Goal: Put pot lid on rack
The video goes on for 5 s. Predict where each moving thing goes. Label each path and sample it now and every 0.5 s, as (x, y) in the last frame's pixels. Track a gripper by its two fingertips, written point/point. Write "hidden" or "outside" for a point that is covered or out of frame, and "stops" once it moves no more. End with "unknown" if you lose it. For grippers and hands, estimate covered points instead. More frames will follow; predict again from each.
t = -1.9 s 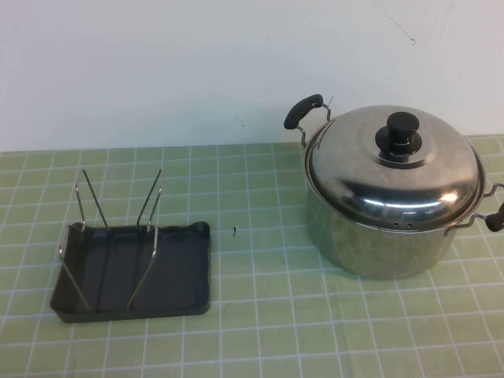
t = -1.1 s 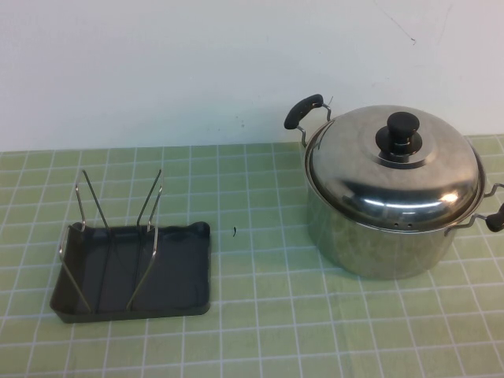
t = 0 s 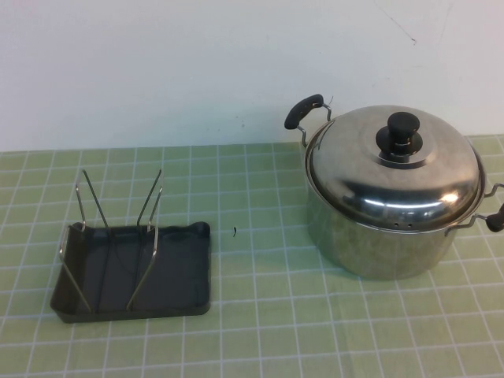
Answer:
steel pot lid with black knob: (395, 166) (395, 166) (395, 166) (395, 166) (396, 166) (398, 164) (388, 147) (282, 164) (194, 237) (172, 214) (150, 188)
robot's left gripper: outside outside outside (83, 184)/(83, 184) (102, 198)/(102, 198) (106, 203)/(106, 203) (112, 210)/(100, 194) (137, 237)/(102, 201) (126, 225)/(116, 216) (123, 208)/(117, 205) (116, 152)/(122, 155)
robot's right gripper: outside outside outside (429, 100)/(432, 97) (384, 135)/(422, 101) (385, 143)/(403, 130) (402, 90)/(424, 74) (270, 119)/(282, 81) (183, 187)/(197, 144) (172, 163)/(188, 112) (177, 50)/outside

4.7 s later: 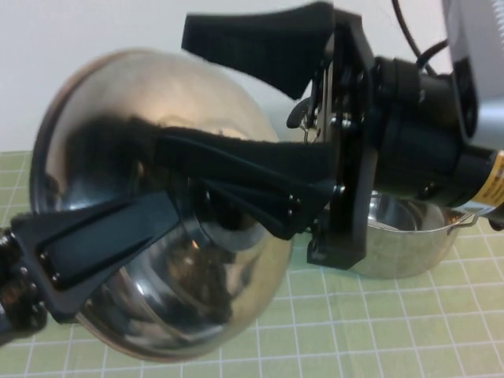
steel pot lid with black knob: (163, 205) (142, 177) (120, 148) (115, 158) (109, 187) (116, 206) (113, 211) (111, 216) (108, 221) stops
robot's left gripper: (149, 215)/(148, 216) (81, 112)/(89, 113) (119, 141)/(126, 142) (127, 168)/(135, 170) (124, 199)/(131, 200) (133, 216)/(140, 217) (115, 208)/(145, 215) (91, 189)/(125, 196) (36, 139)/(71, 148) outside outside
robot's right gripper: (158, 139)/(183, 44) (270, 33)/outside outside outside outside outside outside outside outside outside outside

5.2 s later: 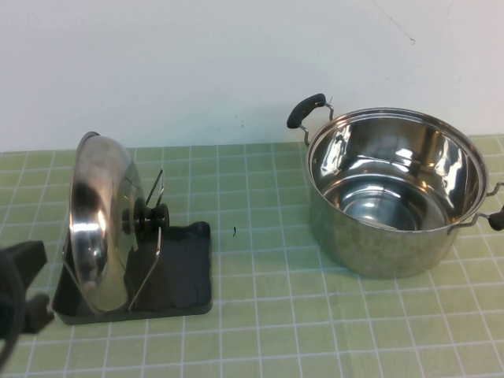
robot's left gripper: (21, 255)/(22, 255) (28, 289)/(28, 289) (28, 288)/(28, 288) (6, 311)/(6, 311) outside outside outside stops

